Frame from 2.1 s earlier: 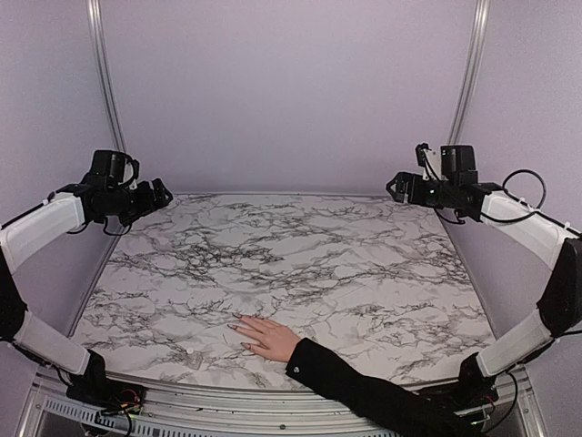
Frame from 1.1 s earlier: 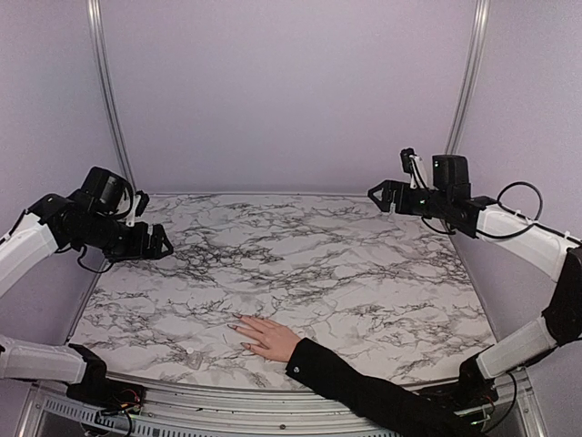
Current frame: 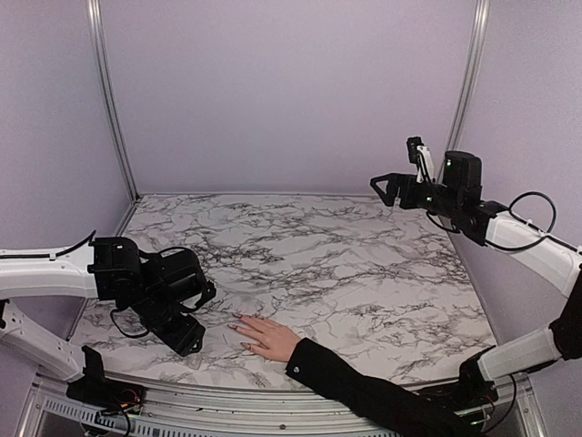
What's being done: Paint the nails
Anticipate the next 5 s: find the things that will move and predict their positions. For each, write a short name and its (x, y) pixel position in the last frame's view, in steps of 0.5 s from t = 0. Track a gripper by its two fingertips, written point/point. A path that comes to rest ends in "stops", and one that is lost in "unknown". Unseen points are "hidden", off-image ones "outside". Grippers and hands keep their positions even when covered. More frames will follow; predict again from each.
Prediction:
clear glass nail polish bottle: (194, 361) (194, 361) (194, 361) (195, 361) (219, 343) (255, 323) (278, 317) (284, 317) (287, 318) (282, 307) (277, 272)
white nail polish cap with brush: hidden hidden hidden hidden hidden (242, 313) (265, 306) (270, 306) (272, 307) (268, 296) (267, 258)
robot's left gripper: (178, 334)/(199, 350) (187, 342)/(201, 354) (188, 349)/(196, 356) (191, 351)/(196, 355) (215, 325)/(219, 329) (245, 310)/(246, 316) (263, 301)/(263, 308) (269, 300)/(268, 308) (270, 302)/(269, 309) (269, 287)/(269, 305) (246, 210)/(248, 232)
robot's right gripper: (371, 183)/(396, 183) (372, 185)/(398, 184) (370, 187)/(394, 184) (368, 190)/(390, 186) (355, 203)/(368, 198) (307, 282)/(303, 260) (291, 331)/(280, 306) (286, 337)/(277, 320) (283, 333)/(277, 322) (278, 326)/(275, 319) (270, 275)/(268, 268)

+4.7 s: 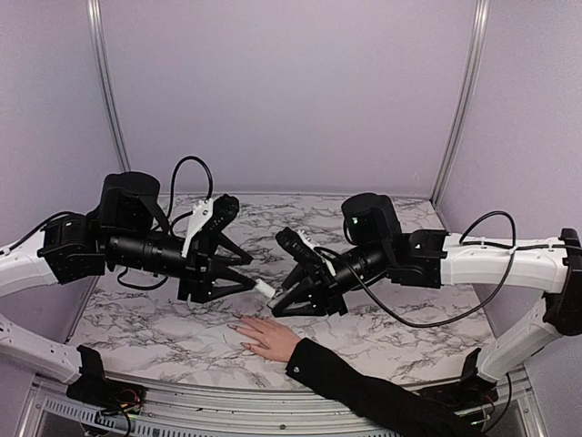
clear glass nail polish bottle: (278, 300) (276, 254) (276, 245) (276, 225) (279, 206) hidden hidden hidden (292, 184) (283, 196) (276, 201)
white nail polish cap with brush: (265, 289) (268, 237) (269, 226) (271, 207) (275, 189) hidden hidden hidden (289, 167) (279, 177) (273, 182)
robot's left gripper: (250, 260)/(253, 284) (261, 204)/(259, 225) (276, 221)/(273, 230) (277, 203)/(276, 208) (278, 174)/(281, 176) (277, 175)/(282, 176) (278, 174)/(284, 174) (270, 170)/(294, 169) (241, 154)/(251, 163) (273, 156)/(260, 173) (282, 173)/(276, 181)
robot's right gripper: (273, 313)/(271, 305) (269, 262)/(266, 254) (270, 259)/(266, 252) (268, 237)/(267, 231) (268, 204)/(271, 198) (272, 198)/(279, 193) (277, 192)/(285, 189) (282, 184)/(290, 181) (281, 191)/(285, 185) (274, 212)/(272, 207) (268, 217)/(263, 212)

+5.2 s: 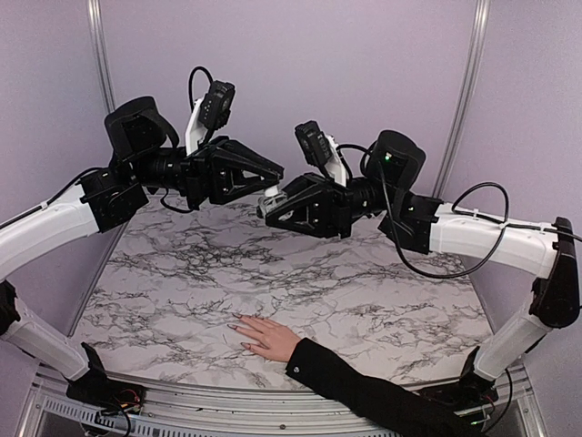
clear glass nail polish bottle: (273, 204) (273, 189) (275, 172) (282, 168) (286, 169) hidden (283, 183) (278, 192) (271, 198) (269, 194) (271, 178)
white nail polish cap with brush: (270, 184) (271, 170) (272, 155) (279, 152) (280, 154) hidden (278, 168) (274, 173) (266, 178) (266, 175) (268, 160)
robot's left gripper: (280, 174)/(277, 178) (278, 158)/(277, 161) (279, 144)/(281, 147) (283, 146)/(287, 147) (280, 149)/(285, 149) (278, 150)/(283, 149) (243, 138)/(263, 141) (252, 151)/(247, 167) (272, 167)/(262, 182) (273, 166)/(270, 170) (273, 147)/(274, 150)
robot's right gripper: (267, 218)/(261, 213) (263, 197)/(261, 192) (265, 178)/(267, 173) (273, 175)/(278, 170) (275, 176)/(282, 171) (275, 176)/(282, 172) (275, 192)/(281, 187) (266, 211)/(265, 204) (260, 218)/(257, 211) (260, 210)/(257, 204) (260, 188)/(260, 183)

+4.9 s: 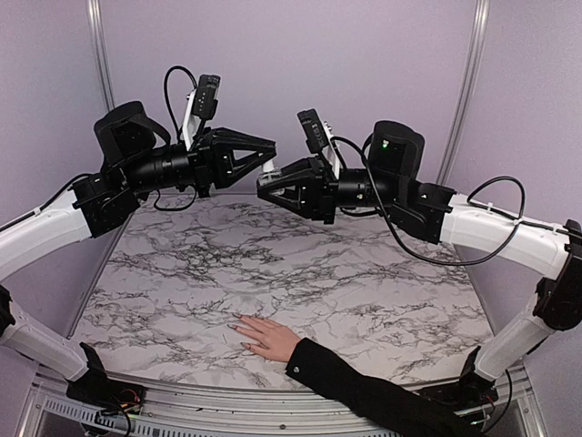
clear glass nail polish bottle: (270, 179) (274, 169) (280, 171) (279, 181) (281, 174) (271, 201) (265, 203) (264, 202) (269, 181) (273, 168) (278, 163)
white nail polish cap with brush: (267, 161) (271, 153) (275, 156) hidden (276, 159) (267, 184) (261, 184) (261, 183) (266, 164) (271, 153) (275, 148)
robot's left gripper: (274, 148)/(274, 152) (276, 142)/(278, 144) (277, 149)/(281, 149) (274, 157)/(279, 157) (256, 144)/(272, 146) (250, 157)/(248, 173) (265, 177)/(259, 191) (268, 175)/(266, 179) (273, 152)/(274, 155) (273, 137)/(277, 138) (270, 140)/(275, 141)
robot's right gripper: (260, 190)/(260, 185) (265, 177)/(269, 172) (272, 177)/(279, 173) (273, 183)/(280, 179) (273, 180)/(279, 176) (263, 213)/(263, 207) (258, 216)/(256, 210) (256, 214)/(254, 209) (259, 187)/(261, 182) (265, 166)/(271, 162) (265, 166)/(273, 164)

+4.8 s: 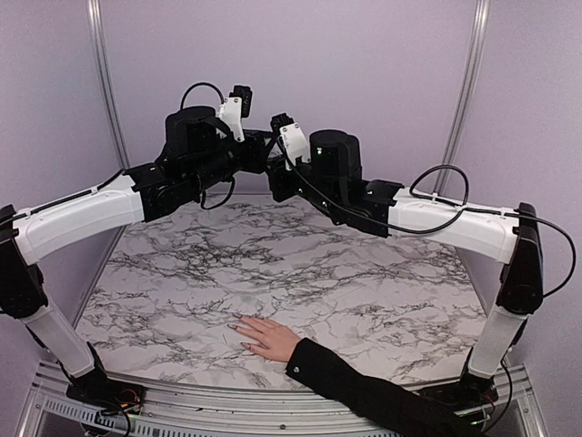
clear glass nail polish bottle: (276, 161) (282, 165) (281, 169) (276, 186) (272, 202) (270, 197) (275, 177) (279, 177) (280, 188) (279, 195) (279, 201)
white nail polish cap with brush: (273, 147) (278, 149) (278, 151) (273, 167) (268, 182) (266, 178) (270, 162) (272, 161) (271, 172) (272, 178) (271, 183)
robot's left gripper: (271, 138)/(276, 138) (268, 140)/(276, 141) (255, 134)/(266, 148) (265, 157)/(260, 171) (272, 173)/(269, 180) (272, 168)/(272, 172) (274, 155)/(278, 156) (268, 147)/(279, 147) (247, 142)/(258, 149) (258, 159)/(261, 170) (264, 173)/(266, 183)
robot's right gripper: (265, 164)/(272, 162) (267, 166)/(274, 163) (272, 172)/(275, 167) (270, 202)/(268, 196) (262, 218)/(259, 214) (260, 207)/(259, 203) (267, 188)/(272, 183) (272, 181)/(278, 176) (272, 200)/(276, 195) (270, 207)/(272, 201) (271, 213)/(273, 207)

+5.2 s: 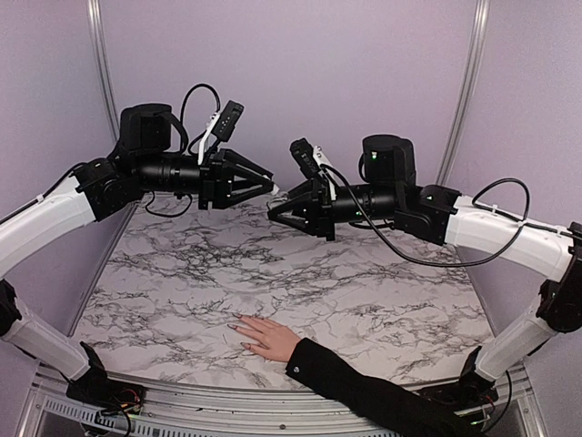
clear glass nail polish bottle: (279, 203) (279, 204) (280, 206) (282, 210) (282, 213) (281, 213) (280, 215) (278, 218) stops
white nail polish cap with brush: (270, 186) (271, 187) (272, 188) (273, 191) (274, 197) (273, 195) (271, 195) (268, 194) (265, 191) stops
robot's left gripper: (270, 178)/(271, 186) (273, 185)/(274, 188) (274, 187)/(275, 190) (275, 190)/(277, 193) (276, 195)/(278, 198) (273, 193)/(276, 196) (272, 193)/(274, 196) (267, 191)/(270, 194) (266, 189)/(268, 192) stops
robot's right gripper: (270, 214)/(272, 208) (270, 216)/(272, 209) (272, 217)/(273, 211) (275, 221)/(277, 214) (274, 224)/(276, 217) (274, 225)/(276, 218) (273, 227)/(275, 220) stops

